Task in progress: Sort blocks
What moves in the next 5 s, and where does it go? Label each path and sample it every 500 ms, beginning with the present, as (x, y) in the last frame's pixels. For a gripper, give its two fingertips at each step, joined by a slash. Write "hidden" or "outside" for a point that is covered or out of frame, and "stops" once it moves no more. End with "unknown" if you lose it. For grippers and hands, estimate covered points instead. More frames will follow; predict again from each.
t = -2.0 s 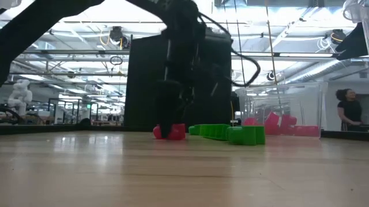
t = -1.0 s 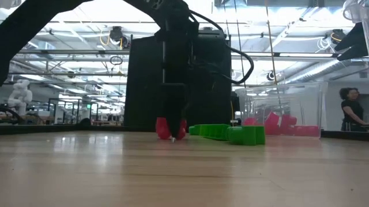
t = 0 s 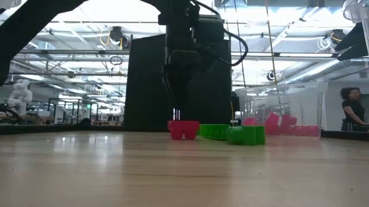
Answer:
pink block: (183, 129) (183, 129) (182, 128) (188, 116) (219, 74) (249, 31) (255, 50) (252, 67) (254, 85) (257, 99) (260, 112)
robot's left gripper: (178, 108)/(180, 107) (187, 112)/(192, 110) (181, 130)/(185, 132) (188, 123)/(189, 123) (220, 79)/(220, 79) (249, 28)/(249, 28) (254, 45)/(255, 44) (252, 65)/(253, 64) (252, 74)/(255, 72) (253, 65)/(260, 61) (225, 54)/(226, 52)

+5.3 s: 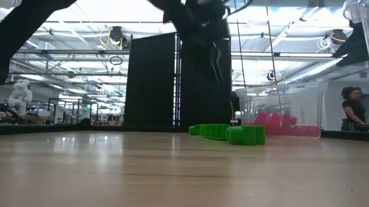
long green block: (216, 132) (216, 132) (221, 132) (219, 132) (175, 65) hidden hidden hidden hidden hidden hidden
robot's left gripper: (221, 79)/(218, 79) (224, 115)/(218, 118) (231, 136)/(226, 141) (225, 140)/(225, 140) (205, 84)/(205, 84) outside outside outside (59, 1)/outside (188, 53)/(196, 51) (193, 117)/(202, 114)

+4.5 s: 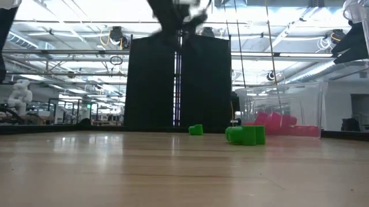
robot's left gripper: (188, 53)/(196, 51) (193, 117)/(202, 114) (192, 115)/(200, 112) (192, 126)/(201, 124) (190, 128)/(195, 126) (194, 127)/(194, 127) (197, 114)/(197, 114) (222, 91)/(222, 90) (210, 101)/(221, 96) (188, 117)/(203, 117) (190, 130)/(206, 130)

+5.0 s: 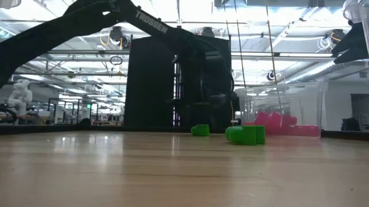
small green block: (200, 131) (204, 123) (207, 116) hidden hidden hidden hidden hidden hidden hidden hidden
robot's left gripper: (190, 130)/(206, 130) (202, 130)/(203, 130) (206, 119)/(206, 119) (181, 25)/(181, 25) outside outside outside (202, 63)/(211, 56) (218, 117)/(229, 112) (235, 119)/(246, 117) (239, 135)/(251, 134)

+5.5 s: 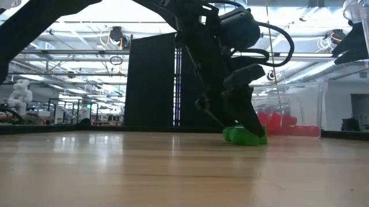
robot's left gripper: (237, 137)/(246, 135) (228, 115)/(237, 112) (179, 26)/(185, 14) outside outside outside outside outside (179, 49)/(199, 37) (216, 98)/(240, 85) (242, 115)/(269, 100)

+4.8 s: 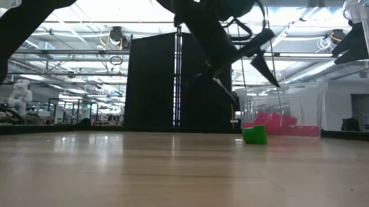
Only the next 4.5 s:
green block: (255, 135) (255, 135) (255, 135) (258, 135) (261, 135) (263, 135) (265, 136) (242, 136) (171, 135) (99, 134)
robot's left gripper: (236, 105)/(262, 90) (239, 120)/(267, 107) (240, 135)/(269, 123) (249, 142)/(261, 138) (249, 129)/(254, 127) (250, 104)/(251, 104) (269, 101)/(282, 97) (245, 133)/(258, 135) (194, 137)/(203, 142) (175, 82)/(176, 82)

